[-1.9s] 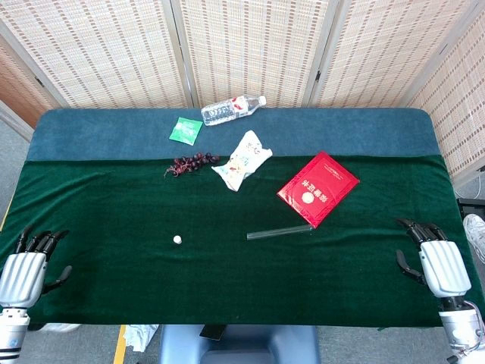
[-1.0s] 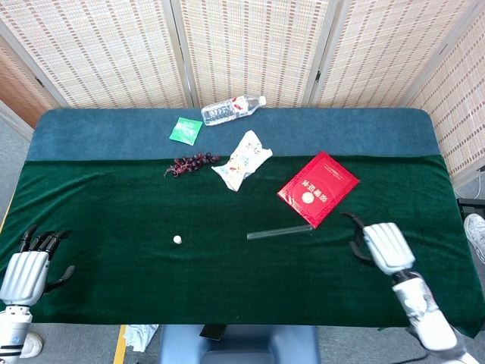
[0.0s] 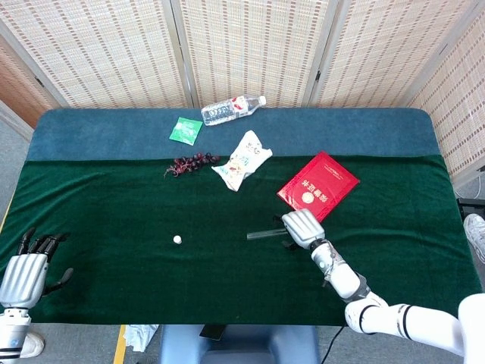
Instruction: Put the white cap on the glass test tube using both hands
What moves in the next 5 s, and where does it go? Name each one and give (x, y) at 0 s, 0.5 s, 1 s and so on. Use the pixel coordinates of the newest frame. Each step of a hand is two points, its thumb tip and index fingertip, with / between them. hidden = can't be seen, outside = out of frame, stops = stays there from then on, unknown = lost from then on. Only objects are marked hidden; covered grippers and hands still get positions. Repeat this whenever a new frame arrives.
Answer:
glass test tube: (280, 232) (280, 232) (280, 233) (278, 231) (287, 224) (298, 223) (305, 223) (306, 224) (309, 224) stops
left robot hand: (71, 269)/(67, 234) (71, 269)/(68, 233) (70, 269)/(68, 233) (75, 265)/(74, 229) (98, 256)/(103, 222) (129, 247)/(138, 217) (157, 243)/(166, 217) (172, 244)/(179, 222) (175, 243)/(182, 228) (175, 244)/(181, 232) (173, 242)/(177, 231)
right robot hand: (283, 243)/(274, 218) (279, 239)/(274, 223) (278, 238)/(275, 227) (276, 235)/(275, 226) (284, 228)/(285, 219) (295, 226)/(296, 216) (301, 226)/(302, 217) (303, 228)/(304, 217) (305, 228)/(307, 218) stops

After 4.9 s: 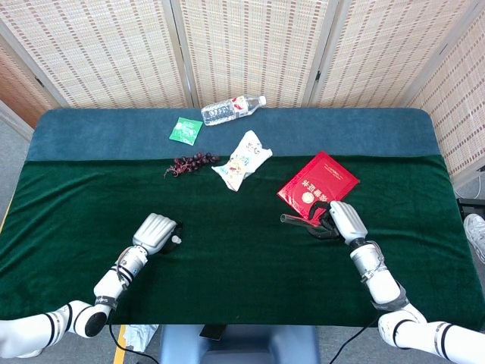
glass test tube: (312, 224) (305, 225) (262, 225) (239, 226) (234, 226) (235, 225) (236, 225) (235, 224) (235, 223) (238, 224) (239, 230)
white cap: (176, 240) (166, 228) (167, 219) (184, 219) (197, 221) (201, 222) (203, 223) (202, 222) (202, 221) (204, 223) (205, 233)
left robot hand: (175, 244)/(180, 234) (164, 234)/(167, 222) (164, 225)/(168, 213) (180, 225)/(185, 213) (194, 227)/(199, 215) (197, 228)/(202, 216) (199, 229)/(204, 216) (199, 228)/(203, 215) (197, 227)/(207, 200) (189, 225)/(204, 180) (171, 223)/(181, 171)
right robot hand: (308, 228)/(310, 218) (300, 230)/(302, 219) (255, 229)/(257, 219) (232, 230)/(234, 221) (229, 230)/(231, 221) (228, 229)/(231, 219) (228, 229)/(230, 219) (228, 227)/(230, 218) (230, 227)/(232, 217) (235, 228)/(237, 218) (238, 235)/(238, 225)

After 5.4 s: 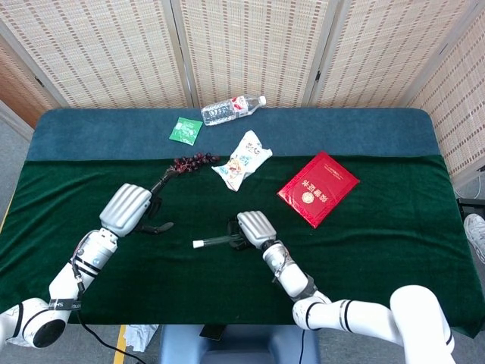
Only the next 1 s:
white cap: (199, 244) (200, 236) (200, 234)
left robot hand: (172, 224)/(178, 171) (172, 227)/(177, 176) (130, 222)/(126, 179)
right robot hand: (230, 243)/(230, 233) (232, 247)/(226, 217) (287, 210)/(282, 191)

